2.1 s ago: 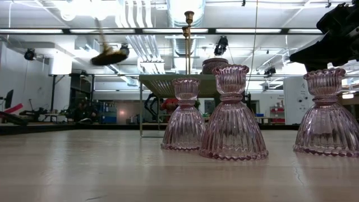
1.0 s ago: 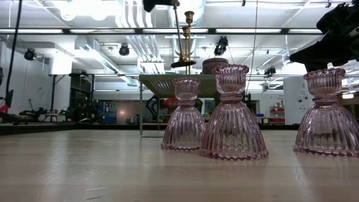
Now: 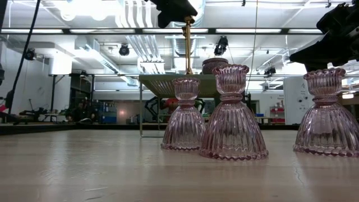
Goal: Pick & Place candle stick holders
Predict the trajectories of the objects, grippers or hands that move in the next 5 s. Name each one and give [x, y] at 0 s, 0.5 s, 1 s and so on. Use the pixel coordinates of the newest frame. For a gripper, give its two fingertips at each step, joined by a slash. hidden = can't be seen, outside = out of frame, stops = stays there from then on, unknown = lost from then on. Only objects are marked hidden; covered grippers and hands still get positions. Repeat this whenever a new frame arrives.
pink glass candle holder: [186, 114] [186, 114] [186, 114] [186, 114] [186, 114] [186, 114] [186, 114] [185, 114] [182, 115] [171, 113] [149, 89]
robot's left gripper: [192, 22]/[195, 16] [193, 22]/[195, 15] [194, 20]/[195, 14] [193, 21]/[196, 9] [189, 8]/outside outside [183, 17]/[163, 7] [192, 68]/[172, 68] [188, 89]/[178, 94] [178, 93]/[175, 94] [144, 61]/[143, 61]

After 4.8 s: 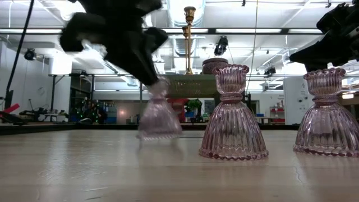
pink glass candle holder: [159, 109] [134, 57] [144, 59] [155, 60] [160, 65] [163, 73] [164, 77] stops
robot's left gripper: [158, 79]/[156, 79] [128, 32]/[127, 32] [138, 23]/[137, 23] [148, 42]/[148, 42] [157, 56]/[157, 56] [161, 66]/[161, 67] [162, 68]/[162, 68] stops

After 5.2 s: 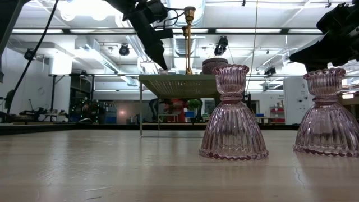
robot's left gripper: [164, 67]/[165, 68] [167, 67]/[168, 68] [171, 65]/[171, 66] [167, 57]/[168, 58] [153, 72]/[154, 73] [158, 77]/[158, 78] [163, 74]/[164, 75] [159, 69]/[159, 70] [153, 42]/[153, 42] [127, 24]/[127, 24] [114, 22]/[114, 22]

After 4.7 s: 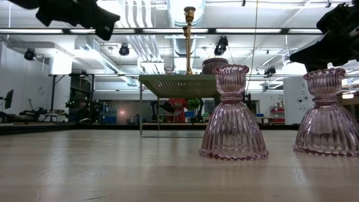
pink glass candle holder: [328, 113] [328, 113] [328, 113] [328, 113] [328, 113] [328, 113] [328, 113] [328, 113] [328, 113] [327, 113] [318, 113]
robot's left gripper: [120, 18]/[119, 18] [116, 34]/[115, 34] [119, 34]/[119, 34] [124, 41]/[124, 40] stops
robot's right gripper: [290, 59]/[290, 60] [290, 59]/[290, 60] [288, 44]/[288, 44] [299, 24]/[298, 24] [288, 31]/[287, 31] [269, 43]/[268, 43] [273, 43]/[272, 43] [330, 62]/[330, 63] outside [348, 98]/[328, 106] [320, 103]/[306, 107]

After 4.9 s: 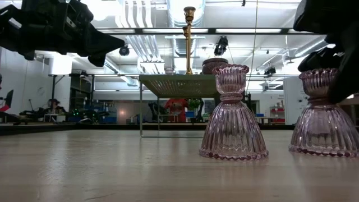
pink glass candle holder: [324, 113] [294, 112] [262, 113] [238, 114] [215, 114] [179, 114] [177, 114] stops
pink glass candle holder: [233, 112] [233, 112] [232, 112] [228, 112] [226, 112] [224, 112] [218, 112] stops
robot's left gripper: [125, 42]/[125, 41] [125, 43]/[125, 42] [125, 44]/[125, 43] [125, 44]/[125, 44] [125, 44]/[125, 44] [125, 43]/[125, 43] [124, 35]/[124, 34] [147, 42]/[144, 40] [170, 65]/[162, 64] [176, 84]/[169, 86] [177, 92]/[172, 93]
robot's right gripper: [327, 101]/[312, 106] [294, 103]/[287, 105] [269, 99]/[267, 99] [254, 90]/[253, 92] [227, 113]/[227, 114] [190, 108]/[192, 110] [210, 112]/[210, 113] [241, 89]/[241, 89] [264, 62]/[264, 62] [274, 65]/[274, 65] [274, 66]/[274, 66]

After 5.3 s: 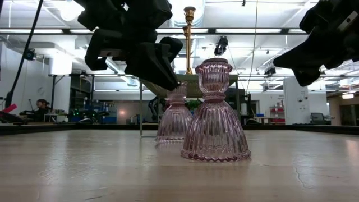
pink glass candle holder: [177, 112] [160, 97] [153, 53] [161, 48] [165, 70] [165, 71] stops
robot's left gripper: [176, 90]/[174, 91] [161, 68]/[160, 68] [145, 22]/[144, 22] [156, 29]/[156, 29] [163, 59]/[163, 60] [166, 59]/[165, 59] [163, 60]/[163, 61] stops

